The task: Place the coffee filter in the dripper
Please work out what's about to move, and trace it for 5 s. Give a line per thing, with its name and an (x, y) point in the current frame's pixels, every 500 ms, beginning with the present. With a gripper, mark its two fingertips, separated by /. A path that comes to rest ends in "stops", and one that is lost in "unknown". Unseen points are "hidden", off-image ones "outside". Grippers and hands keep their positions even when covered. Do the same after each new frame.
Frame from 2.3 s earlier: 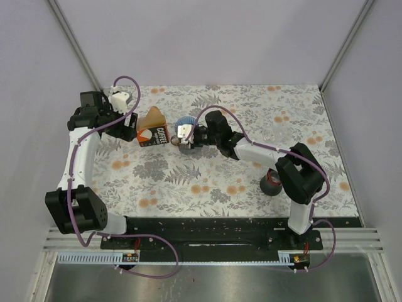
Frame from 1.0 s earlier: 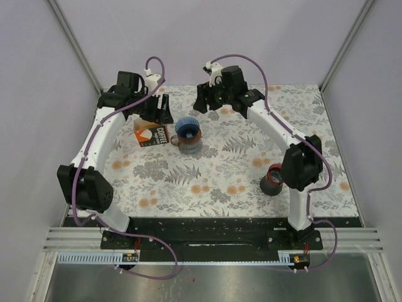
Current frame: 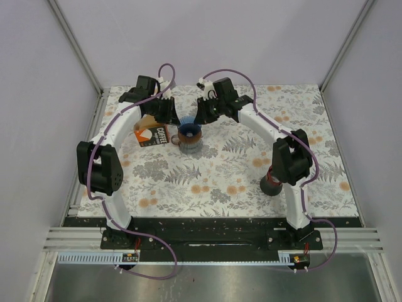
robot's left gripper: (178, 124)/(180, 124) (180, 124)/(180, 124) (180, 124)/(181, 124) (178, 116)/(186, 117) (157, 100)/(173, 104) (145, 115)/(157, 118) (141, 112)/(150, 115) (140, 120)/(145, 121) (140, 121)/(144, 123) (142, 124)/(142, 124) (140, 119)/(140, 119)
robot's right gripper: (195, 123)/(196, 123) (196, 122)/(196, 122) (196, 122)/(196, 122) (196, 122)/(197, 122) (193, 123)/(201, 121) (193, 115)/(203, 111) (195, 118)/(204, 114) stops

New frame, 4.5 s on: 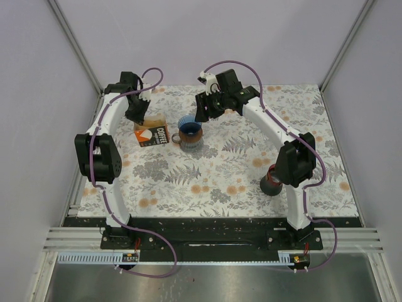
brown paper coffee filter: (151, 124) (151, 122) (151, 108) (174, 109) (186, 113) (189, 113) (192, 114) (191, 117) (189, 119) (188, 122) (188, 123)
robot's left gripper: (142, 124)/(142, 124) (140, 119)/(140, 119) (141, 104)/(141, 104) (169, 106)/(169, 106) (179, 109)/(179, 109) (179, 111)/(180, 113) (168, 104)/(179, 111) (166, 109)/(179, 115) (159, 108)/(173, 114) (151, 109)/(166, 113) (155, 118)/(170, 117)
robot's right gripper: (195, 121)/(205, 116) (196, 121)/(205, 116) (195, 112)/(204, 107) (189, 110)/(197, 99) (189, 116)/(194, 109) (194, 115)/(194, 115) (196, 114)/(196, 114) (194, 123)/(194, 123) (187, 119)/(197, 112) (187, 114)/(187, 114) (186, 131)/(186, 131)

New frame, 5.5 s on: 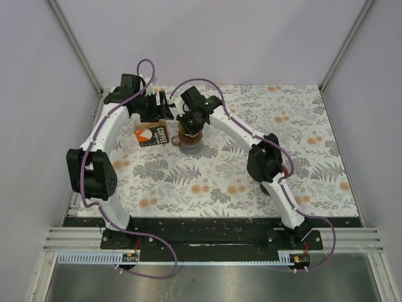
robot's left gripper: (159, 121)/(173, 118) (167, 127)/(179, 125) (167, 125)/(178, 122) (172, 127)/(178, 125) (173, 127)/(177, 126) (173, 127)/(177, 126) (173, 127)/(177, 126) (173, 127)/(177, 127) (172, 127)/(176, 126) (172, 126)/(176, 126) (170, 123)/(176, 122)
robot's right gripper: (189, 135)/(189, 135) (189, 135)/(189, 135) (188, 135)/(188, 135) (188, 136)/(188, 136) (187, 134)/(189, 133) (183, 131)/(189, 122) (198, 143)/(196, 127) (197, 138)/(193, 124) (196, 134)/(195, 131) (197, 136)/(195, 130) (196, 144)/(192, 127)

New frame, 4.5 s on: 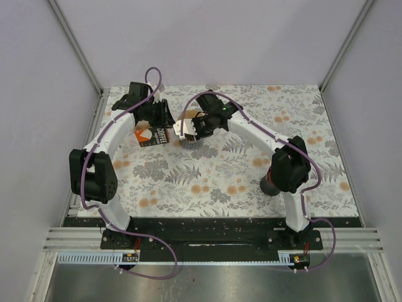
dark carafe with red rim: (273, 180) (273, 180) (273, 180) (273, 180) (273, 180) (273, 180) (273, 180) (265, 170) (252, 155) (238, 141) (236, 140)
robot's left gripper: (172, 126)/(176, 126) (170, 123)/(176, 122) (164, 120)/(176, 119) (133, 109)/(148, 110) (128, 113)/(144, 116) stops
robot's right gripper: (197, 136)/(195, 130) (196, 144)/(192, 126) (188, 121)/(195, 99) (201, 113)/(216, 98) (248, 113)/(270, 113) (265, 143)/(288, 148) (275, 168)/(295, 174) (282, 177)/(285, 178) (263, 150)/(263, 150) (248, 134)/(248, 134) (244, 132)/(245, 132)

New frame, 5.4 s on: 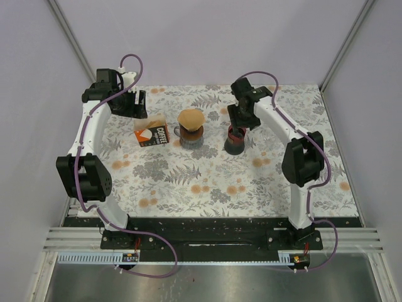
clear glass dripper: (276, 134) (276, 134) (276, 134) (270, 136) (268, 129) (267, 105) (231, 97) (222, 103) (220, 113) (219, 118) (219, 118)
robot's left gripper: (130, 114)/(146, 116) (131, 115)/(147, 117) (131, 115)/(147, 118) (130, 116)/(146, 118) (131, 116)/(147, 118) (156, 103)/(171, 113) (191, 86)/(207, 102) (205, 100)/(212, 104) (210, 110)/(210, 111) (209, 117)/(209, 117) (209, 117)/(209, 117)
robot's right gripper: (237, 132)/(250, 129) (277, 114)/(298, 120) (273, 128)/(287, 137) (276, 129)/(285, 136) (279, 132)/(279, 132) (280, 113)/(280, 113) (241, 107)/(241, 107) (232, 112)/(232, 112) (235, 112)/(244, 116) (231, 104)/(246, 105) (225, 114)/(230, 114)

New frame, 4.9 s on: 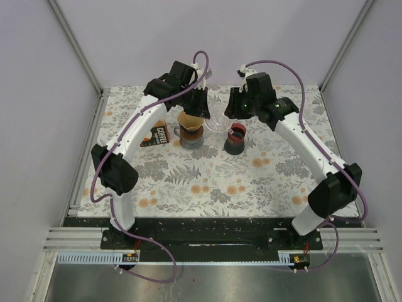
orange and black coffee filter box: (152, 132) (152, 132) (152, 132) (152, 132) (152, 132) (152, 132) (152, 132) (152, 132) (154, 130) (152, 119) (148, 107)
clear glass dripper: (219, 118) (226, 119) (238, 124) (235, 120) (236, 123) stops
robot's left gripper: (209, 117)/(209, 117) (200, 111)/(212, 113) (174, 96)/(188, 97) (174, 99)/(187, 99) (173, 99)/(187, 99) (170, 98)/(185, 98) (134, 104)/(152, 107) (134, 111)/(149, 119) (145, 121)/(147, 122) (135, 109)/(135, 109) (133, 100)/(133, 100)
robot's right gripper: (226, 113)/(232, 113) (237, 116)/(237, 116) (249, 122)/(249, 122) (244, 120)/(244, 120) (244, 123)/(244, 123) (238, 120)/(250, 122) (240, 103)/(257, 105) (234, 100)/(251, 99) (232, 104)/(250, 102) (218, 102)/(234, 97) (181, 95)/(193, 89)

